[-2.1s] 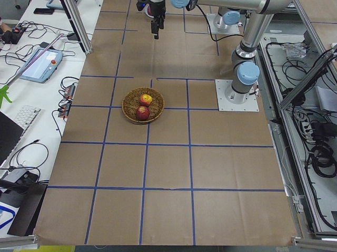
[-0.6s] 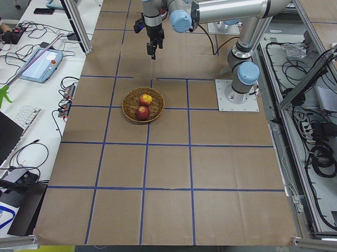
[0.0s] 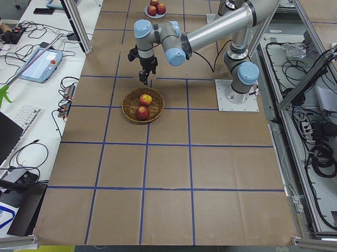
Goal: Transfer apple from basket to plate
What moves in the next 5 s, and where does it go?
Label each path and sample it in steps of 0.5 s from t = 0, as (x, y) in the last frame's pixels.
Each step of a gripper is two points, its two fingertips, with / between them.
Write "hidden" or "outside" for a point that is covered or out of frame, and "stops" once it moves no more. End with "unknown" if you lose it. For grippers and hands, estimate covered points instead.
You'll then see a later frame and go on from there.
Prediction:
red-yellow apple: (146, 100) (146, 100) (146, 100) (145, 93) (145, 85) (144, 77) (147, 61) (149, 54) (152, 47) stops
robot's left gripper: (147, 84)/(154, 74) (140, 99)/(148, 89) (140, 104)/(148, 94) (142, 105)/(149, 95) (144, 104)/(149, 98) (141, 88)/(144, 83) (146, 58)/(148, 53) (151, 48)/(152, 43) (151, 51)/(153, 47) stops

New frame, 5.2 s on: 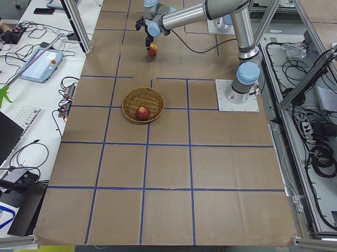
red-yellow apple: (152, 49) (152, 49) (152, 49) (152, 49) (152, 49) (152, 49) (152, 49) (152, 48) (151, 47) (149, 27) hidden
robot's left gripper: (149, 49)/(152, 42) (153, 38)/(155, 30) (160, 33)/(162, 24) (162, 36)/(165, 26) stops
robot's right gripper: outside outside outside outside (156, 18)/(158, 11) (153, 37)/(155, 29) (152, 51)/(153, 42) (153, 54)/(154, 45) (151, 51)/(152, 46) (148, 33)/(149, 29) (152, 8)/(152, 3)

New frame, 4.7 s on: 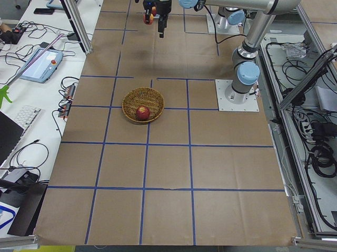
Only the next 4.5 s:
robot's right gripper: (148, 22)/(149, 18) (154, 2)/outside outside (156, 2)/outside (157, 2)/outside (155, 0)/outside outside outside outside outside

